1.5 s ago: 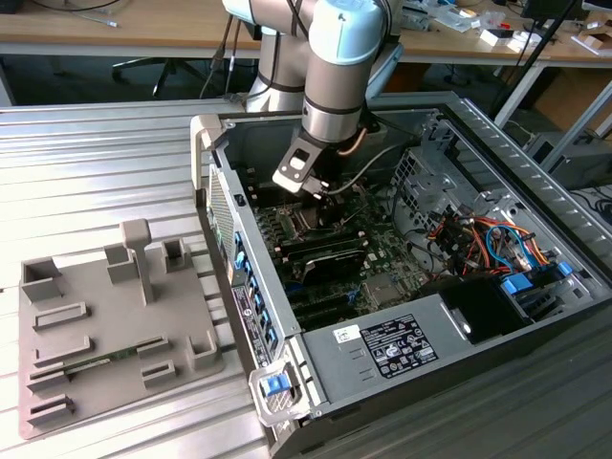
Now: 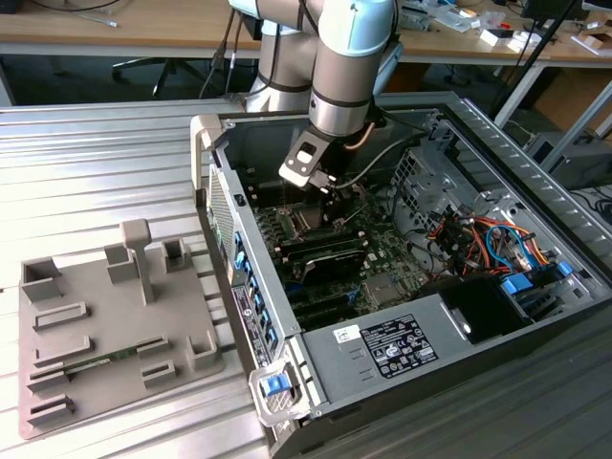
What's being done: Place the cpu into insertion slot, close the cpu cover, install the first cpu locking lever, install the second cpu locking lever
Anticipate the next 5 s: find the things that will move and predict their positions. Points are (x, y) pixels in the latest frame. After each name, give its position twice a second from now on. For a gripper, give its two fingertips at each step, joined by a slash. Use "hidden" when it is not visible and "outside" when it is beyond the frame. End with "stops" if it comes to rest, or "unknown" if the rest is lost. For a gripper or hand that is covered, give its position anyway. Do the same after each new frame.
gripper: (328, 220)/(315, 199) (328, 222)/(314, 201) (327, 223)/(313, 202) (327, 221)/(313, 200) (329, 217)/(315, 196) (325, 213)/(318, 203) (321, 211)/(321, 211) (321, 213)/(321, 213) (321, 214)/(321, 214) (323, 209)/(323, 209) (329, 193)/(328, 193)

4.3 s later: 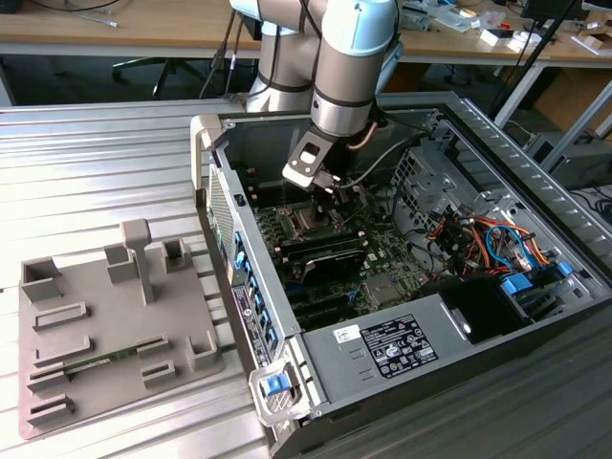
gripper: (322, 211)/(322, 211) (326, 201)/(326, 201) (330, 190)/(329, 190) (330, 190)/(329, 190) (330, 190)/(330, 190) (334, 189)/(334, 189) (340, 183)/(340, 183) (349, 181)/(349, 181) (362, 178)/(362, 178) (372, 177)/(371, 176) (377, 177)/(377, 177)

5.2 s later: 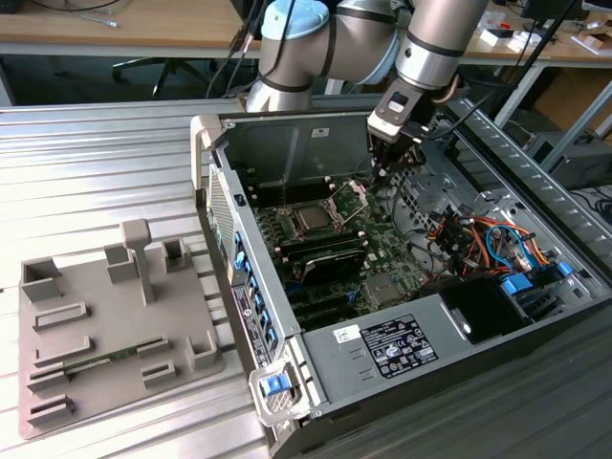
metal CPU socket cover: (348, 202) (346, 201) (344, 201) (343, 200) (341, 200) (337, 199) (323, 209) (314, 216) stops
gripper: (378, 177)/(378, 177) (378, 182)/(377, 182) (374, 185)/(374, 184) (367, 186)/(367, 186) (360, 187)/(360, 187) (355, 188)/(355, 188) (349, 189)/(349, 189) (345, 191)/(345, 191) (335, 197)/(335, 197) (330, 203)/(329, 203) (316, 210)/(316, 210)

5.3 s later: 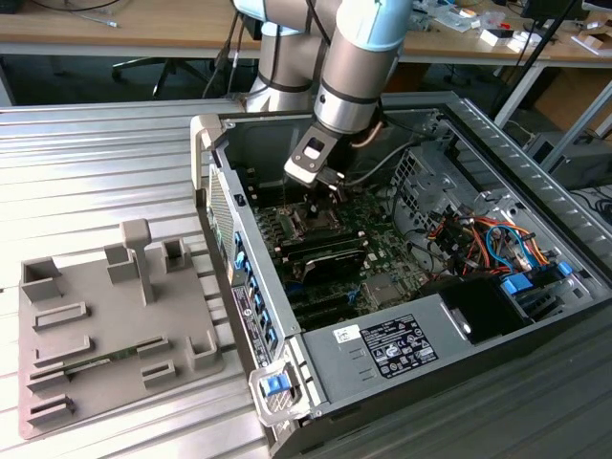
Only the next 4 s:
gripper: (313, 213)/(313, 212) (313, 214)/(312, 214) (313, 215)/(312, 215) (312, 217)/(312, 217) (313, 214)/(313, 214) (321, 212)/(321, 212) (326, 203)/(326, 203) (328, 197)/(327, 197) (328, 197)/(327, 197)

